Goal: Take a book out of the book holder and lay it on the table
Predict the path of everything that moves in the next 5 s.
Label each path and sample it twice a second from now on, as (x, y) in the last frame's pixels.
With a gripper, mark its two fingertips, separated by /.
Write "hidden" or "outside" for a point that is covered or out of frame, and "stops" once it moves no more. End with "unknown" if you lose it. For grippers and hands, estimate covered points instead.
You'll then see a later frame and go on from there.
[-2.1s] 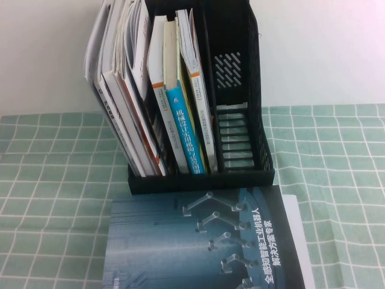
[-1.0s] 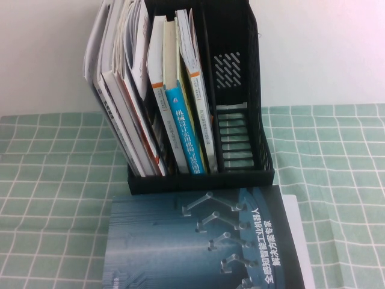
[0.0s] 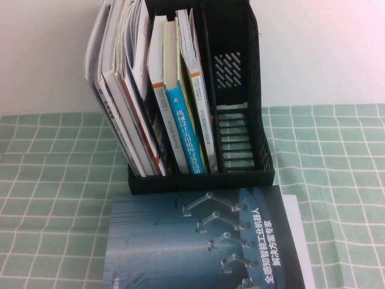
robot's left gripper: outside (114, 135)/(115, 135) (210, 83)/(211, 83) (218, 79)/(218, 79) (216, 79)/(216, 79) (214, 57)/(215, 57) (209, 53)/(209, 53) (196, 65)/(196, 65) (202, 71)/(202, 71) (211, 74)/(211, 74) (212, 78)/(212, 78)
robot's right gripper: outside outside (359, 159)/(359, 159) (339, 277)/(339, 277) (331, 115)/(331, 114) (263, 128)/(264, 126) (223, 115)/(236, 102) (194, 105)/(208, 91) (199, 115)/(212, 102) (204, 113)/(210, 106) (205, 109)/(210, 104)

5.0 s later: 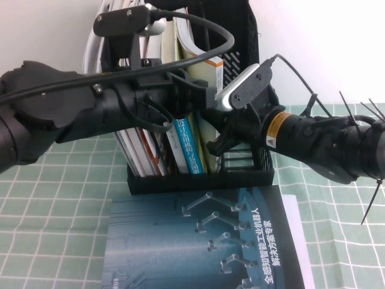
white ROS2 book with orange trim: (205, 88) (215, 48) (271, 24) (277, 33) (252, 84) (227, 135) (207, 175) (202, 173) (197, 170) (196, 193) (199, 214)
robot's left gripper: (212, 78)/(212, 78) (188, 27)/(188, 27) outside (91, 105)/(91, 105) (24, 191)/(24, 191) (29, 204)/(29, 204) (35, 196)/(35, 196) (35, 196)/(35, 196) (36, 195)/(36, 195) (42, 188)/(42, 188) (42, 188)/(42, 188)
robot's right gripper: (205, 109)/(210, 104) (220, 39)/(226, 33) outside outside (235, 125)/(236, 111) (218, 151)/(218, 142) (182, 150)/(181, 141) (181, 146)/(180, 136) (179, 154)/(178, 145) (177, 205)/(176, 195) (182, 237)/(181, 228)

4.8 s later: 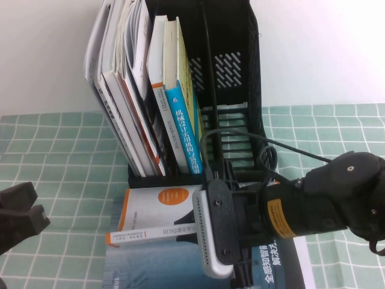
white ROS2 book with orange trim: (197, 212) (202, 218) (208, 235) (212, 246) stops
robot's left gripper: (42, 187)/(42, 187) (42, 188)/(42, 188) (46, 191)/(46, 191) (49, 193)/(49, 193) (49, 193)/(49, 193) (48, 167)/(48, 167) outside outside (4, 220)/(4, 220) (18, 288)/(18, 288) outside
robot's right gripper: (181, 235)/(179, 225) (183, 248)/(182, 236) (175, 277)/(172, 239) (203, 93)/(206, 85) outside (330, 103)/(330, 103) outside outside stops

